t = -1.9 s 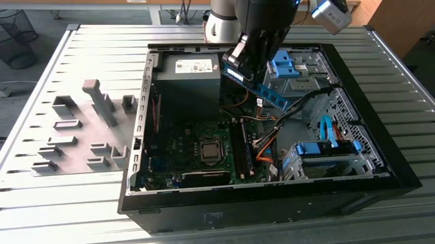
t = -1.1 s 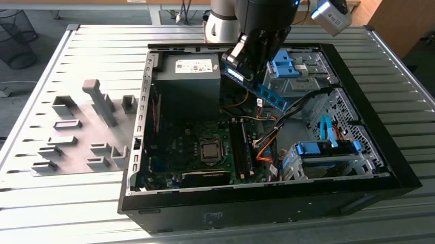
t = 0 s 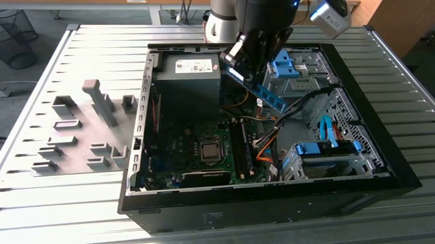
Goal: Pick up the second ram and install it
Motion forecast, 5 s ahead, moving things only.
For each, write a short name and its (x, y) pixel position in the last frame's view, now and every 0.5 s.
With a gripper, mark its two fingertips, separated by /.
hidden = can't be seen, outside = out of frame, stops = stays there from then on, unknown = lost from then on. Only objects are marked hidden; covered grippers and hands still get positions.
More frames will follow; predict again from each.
blue RAM stick: (254, 89) (254, 90) (254, 92) (254, 93) (253, 94) (252, 95) (252, 97) (251, 98) (251, 100) (253, 102) (252, 105)
gripper: (251, 91)/(249, 92) (251, 91)/(249, 92) (251, 92)/(249, 93) (251, 93)/(249, 93) (251, 93)/(249, 94) (251, 94)/(249, 95) (251, 96)/(249, 96) (250, 97)/(248, 97) (248, 99)/(246, 99) (252, 100)/(250, 100) (251, 103)/(249, 103)

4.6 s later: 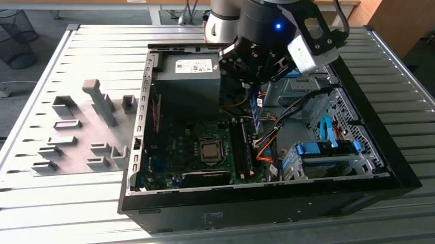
blue RAM stick: (254, 103) (252, 106) (251, 109) (251, 113) (251, 117) (251, 120) (251, 123) (251, 124) (248, 127) (246, 129) (245, 132)
gripper: (252, 101)/(250, 101) (251, 104)/(249, 104) (250, 107)/(248, 107) (250, 110)/(248, 110) (249, 113)/(247, 113) (249, 116)/(247, 116) (249, 118)/(247, 118) (249, 119)/(247, 119) (246, 121)/(244, 121) (244, 123)/(242, 123) (244, 126)/(242, 126)

